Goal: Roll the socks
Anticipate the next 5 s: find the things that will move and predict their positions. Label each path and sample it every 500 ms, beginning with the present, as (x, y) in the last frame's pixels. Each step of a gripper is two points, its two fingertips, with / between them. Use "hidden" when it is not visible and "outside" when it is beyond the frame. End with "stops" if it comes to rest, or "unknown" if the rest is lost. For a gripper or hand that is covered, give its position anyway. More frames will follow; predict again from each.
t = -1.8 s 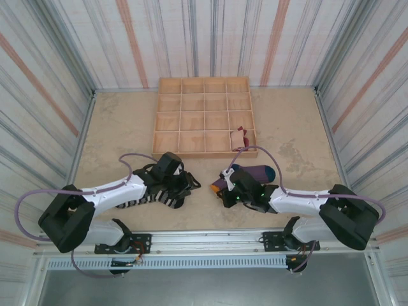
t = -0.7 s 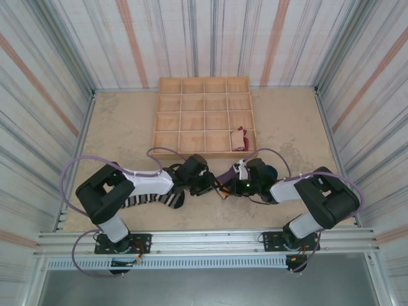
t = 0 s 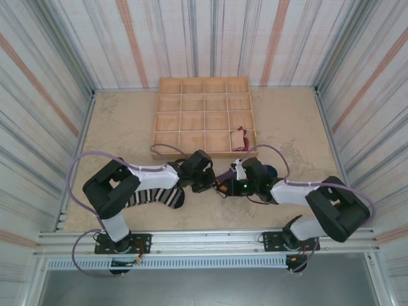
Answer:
purple sock with teal toe and orange cuff: (245, 176) (237, 180) (235, 182) (233, 182) (230, 182) stops
robot's left gripper: (215, 184)/(216, 184) (205, 190)/(207, 189) (203, 192)/(205, 191) (200, 192)/(205, 190) (194, 186)/(206, 179) (192, 186)/(203, 180) (190, 192)/(199, 186) (194, 196)/(203, 191) (198, 191)/(207, 186) (205, 187)/(209, 185) (204, 185)/(206, 185)
robot's right gripper: (217, 188)/(224, 188) (213, 198)/(225, 189) (204, 206)/(212, 194) (208, 197)/(208, 197) (201, 198)/(202, 197) (210, 195)/(211, 194) (211, 195)/(211, 194) (210, 193)/(211, 193) (213, 191)/(213, 191) (214, 190)/(215, 190) (217, 186)/(226, 186)

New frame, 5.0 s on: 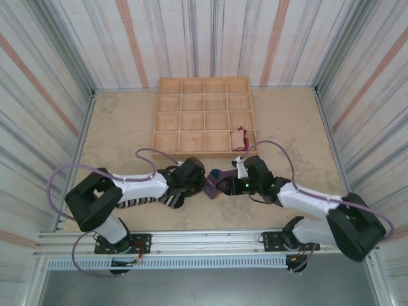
robot's left gripper: (204, 185)/(205, 185) (199, 187)/(200, 186) (199, 188)/(200, 187) (190, 190)/(199, 184) (186, 184)/(197, 174) (186, 184)/(196, 175) (197, 185)/(208, 180) (206, 180)/(215, 176) (211, 178)/(213, 177) (207, 181)/(209, 180) (205, 184)/(207, 183)
robot's right gripper: (217, 186)/(226, 185) (210, 203)/(221, 192) (203, 202)/(211, 191) (206, 193)/(207, 192) (208, 191)/(209, 190) (215, 187)/(215, 186) (216, 186)/(217, 186) (217, 185)/(217, 186) (217, 185)/(220, 186) (218, 192)/(229, 187) (206, 199)/(217, 187)

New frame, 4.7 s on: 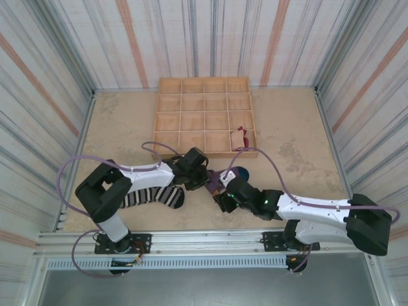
purple sock with teal toe and orange cuff: (226, 178) (224, 179) (222, 179) (222, 179) (222, 178) (227, 177) (232, 177) (232, 176) (229, 177) (222, 181) (219, 184)
robot's left gripper: (206, 182)/(208, 181) (205, 186)/(207, 185) (203, 184)/(205, 183) (191, 187)/(203, 179) (191, 183)/(203, 176) (197, 185)/(207, 180) (211, 183)/(220, 179) (213, 182)/(220, 179) (213, 179)/(215, 178) (204, 184)/(206, 183) (202, 188)/(203, 187)
robot's right gripper: (215, 197)/(227, 188) (206, 198)/(216, 187) (207, 188)/(208, 187) (205, 191)/(206, 190) (213, 186)/(214, 186) (220, 184)/(221, 184) (222, 184)/(223, 185) (222, 184)/(223, 184) (218, 182)/(225, 183) (210, 198)/(222, 189) (202, 201)/(211, 188)

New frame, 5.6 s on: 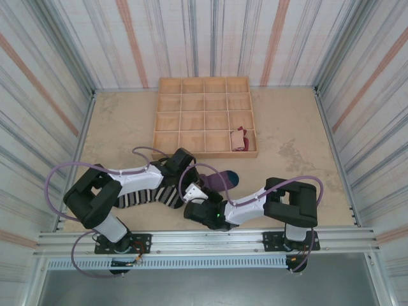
purple sock with teal toe and orange cuff: (217, 183) (215, 183) (212, 183) (215, 179) (218, 175) (218, 176) (218, 176) (225, 181) (237, 185) (245, 187) (246, 186)
robot's left gripper: (198, 187)/(203, 184) (193, 186)/(206, 179) (192, 185)/(205, 177) (190, 184)/(203, 176) (191, 185)/(204, 177) (188, 187)/(201, 178) (188, 185)/(200, 176) (188, 185)/(200, 176) (203, 183)/(214, 177) (221, 185)/(232, 181) (228, 188)/(238, 184)
robot's right gripper: (203, 191)/(205, 189) (198, 192)/(199, 190) (196, 192)/(197, 191) (194, 193)/(195, 191) (204, 183)/(206, 182) (207, 181)/(209, 180) (215, 183)/(216, 183) (224, 186)/(225, 187) (234, 191)/(235, 192) (245, 193)/(246, 194) (242, 190)/(242, 191)

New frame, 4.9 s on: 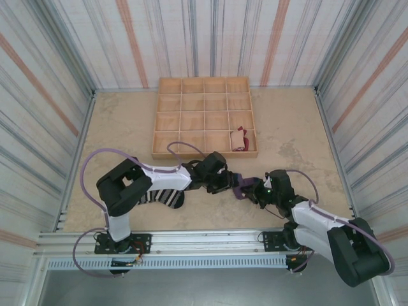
purple sock with teal toe and orange cuff: (246, 186) (244, 185) (233, 182) (221, 181) (218, 182) (214, 182) (211, 182) (208, 181) (205, 180) stops
robot's left gripper: (227, 188)/(238, 184) (232, 186)/(238, 184) (221, 181)/(223, 181) (211, 182)/(213, 181) (208, 184)/(210, 183) (208, 184)/(209, 183) (202, 183)/(203, 182) (198, 184)/(199, 183) (196, 185)/(197, 184) stops
robot's right gripper: (242, 190)/(243, 192) (239, 188)/(240, 190) (234, 182)/(239, 188) (227, 176)/(235, 181) (223, 171)/(232, 175) (224, 177)/(224, 177) (217, 167)/(217, 167) (214, 166)/(221, 166) (207, 188)/(222, 179) (198, 198)/(209, 185) (194, 190)/(202, 181)

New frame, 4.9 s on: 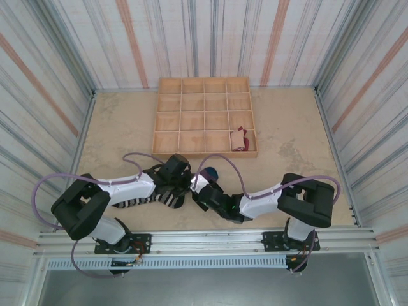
purple sock with teal toe and orange cuff: (205, 180) (203, 178) (204, 177) (207, 176) (209, 174) (212, 173) (213, 173) (212, 175) (211, 177) (210, 175) (212, 171)
robot's left gripper: (195, 186)/(197, 185) (194, 185)/(195, 184) (188, 187)/(197, 180) (192, 182)/(202, 174) (192, 183)/(202, 176) (201, 180)/(210, 174) (210, 177)/(212, 175) (206, 179)/(208, 177) (206, 182)/(208, 180) (204, 181)/(209, 178) (203, 182)/(213, 176)
robot's right gripper: (194, 191)/(202, 182) (194, 187)/(199, 183) (198, 183)/(199, 182) (198, 179)/(199, 178) (208, 178)/(209, 178) (213, 177)/(213, 177) (217, 176)/(219, 177) (213, 187)/(225, 182) (207, 191)/(219, 183) (211, 183)/(213, 182) (216, 176)/(218, 176)

